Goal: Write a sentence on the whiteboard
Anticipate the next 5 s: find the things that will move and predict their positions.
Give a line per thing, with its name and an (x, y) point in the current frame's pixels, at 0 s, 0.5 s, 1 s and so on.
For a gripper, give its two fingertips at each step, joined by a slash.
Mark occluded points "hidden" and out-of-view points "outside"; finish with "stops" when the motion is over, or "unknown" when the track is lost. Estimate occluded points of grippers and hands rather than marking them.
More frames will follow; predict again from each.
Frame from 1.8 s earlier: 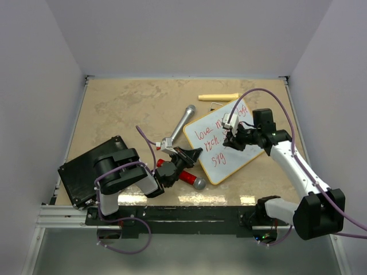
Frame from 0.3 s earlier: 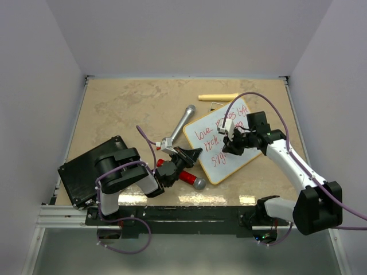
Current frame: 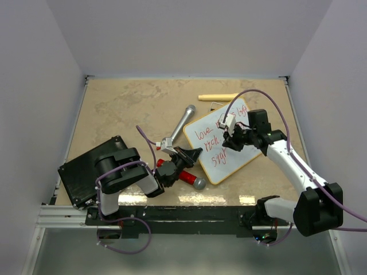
yellow-framed whiteboard: (226, 140) (226, 140) (226, 140) (226, 140) (226, 140) (226, 140) (226, 140) (226, 140) (227, 139) (229, 136) (231, 126)
white marker pen: (229, 142) (230, 142) (230, 143) (230, 142) (231, 140) (233, 140) (240, 133) (243, 132) (244, 133) (246, 137) (247, 138)
robot's left gripper: (200, 148)/(200, 148) (200, 148)/(200, 148) (200, 148)/(201, 148) (200, 149)/(200, 148) (200, 149)/(201, 149) (200, 149)/(200, 149) (200, 149)/(200, 149) (199, 149)/(200, 149) (198, 146)/(198, 146) (201, 139)/(201, 139) (206, 125)/(206, 126)
robot's right gripper: (223, 144)/(224, 142) (224, 151)/(225, 149) (225, 144)/(226, 142) (227, 141)/(228, 139) (226, 140)/(227, 138) (226, 147)/(227, 145) (232, 141)/(233, 139) (236, 133)/(237, 131) (237, 136)/(237, 134) (238, 137)/(239, 134) (240, 136)/(240, 134)

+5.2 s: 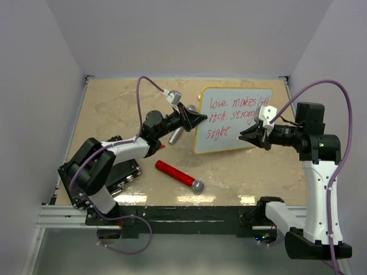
yellow-framed whiteboard: (232, 119) (241, 107) (234, 103) (230, 103) (226, 104) stops
white marker pen: (248, 137) (248, 136) (246, 135) (245, 135) (245, 134) (245, 134) (245, 134) (245, 134) (244, 135) (241, 137) (240, 138)
robot's left gripper: (206, 116)/(206, 116) (213, 99)/(213, 99) (207, 88)/(207, 89) (200, 89)/(200, 90) (196, 93)/(196, 93) (195, 98)/(195, 99) (194, 101)/(194, 103) (180, 93)/(183, 95) (166, 83)/(178, 89) (153, 114)/(169, 123) (157, 143)/(166, 152)
robot's right gripper: (240, 135)/(241, 133) (240, 135)/(240, 132) (239, 133)/(240, 131) (238, 131)/(239, 129) (238, 131)/(238, 129) (238, 131)/(238, 129) (238, 131)/(238, 129) (238, 131)/(239, 129) (237, 132)/(238, 130) (233, 136)/(234, 134) (232, 137)/(233, 135)

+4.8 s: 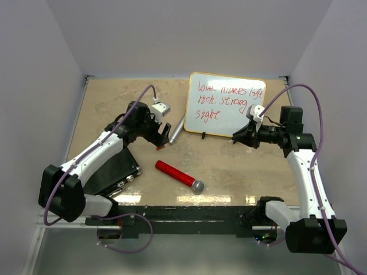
white marker pen: (240, 138) (240, 138) (240, 138) (240, 138) (239, 138) (234, 141) (230, 142) (226, 143) (222, 143) (221, 144) (219, 145)
red marker cap: (160, 147) hidden (160, 147) hidden hidden (177, 142) (186, 145) (195, 149) (205, 152) (207, 153) (208, 151)
robot's left gripper: (154, 130)/(168, 140) (157, 146)/(162, 152) (159, 144)/(163, 148) (159, 148)/(161, 151) (159, 149)/(159, 150) (173, 143)/(173, 143) (200, 156)/(200, 156) (205, 154)/(206, 155) (206, 154)/(206, 154) stops
robot's right gripper: (232, 137)/(233, 135) (232, 137)/(233, 135) (232, 138)/(233, 136) (232, 138)/(233, 136) (232, 138)/(233, 137) (227, 141)/(228, 139) (217, 147)/(217, 145) (215, 144)/(215, 142) (214, 143)/(215, 141) (213, 144)/(214, 142) (211, 145)/(211, 144)

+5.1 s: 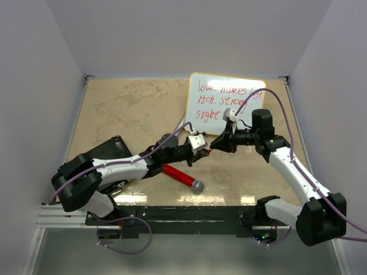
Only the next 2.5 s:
white marker pen: (218, 145) (218, 140) (217, 138) (220, 142) (227, 148) (221, 156)
red marker cap: (208, 151) hidden hidden (215, 150) (230, 154) (233, 158)
robot's left gripper: (208, 152)/(208, 153) (208, 147)/(208, 147) (207, 142)/(207, 143) (192, 131)/(203, 147) (152, 124)/(170, 136) (140, 130)/(159, 139)
robot's right gripper: (210, 145)/(211, 144) (208, 141)/(209, 139) (207, 137)/(207, 135) (214, 144)/(214, 142) (224, 154)/(227, 146) (226, 135)/(235, 122)

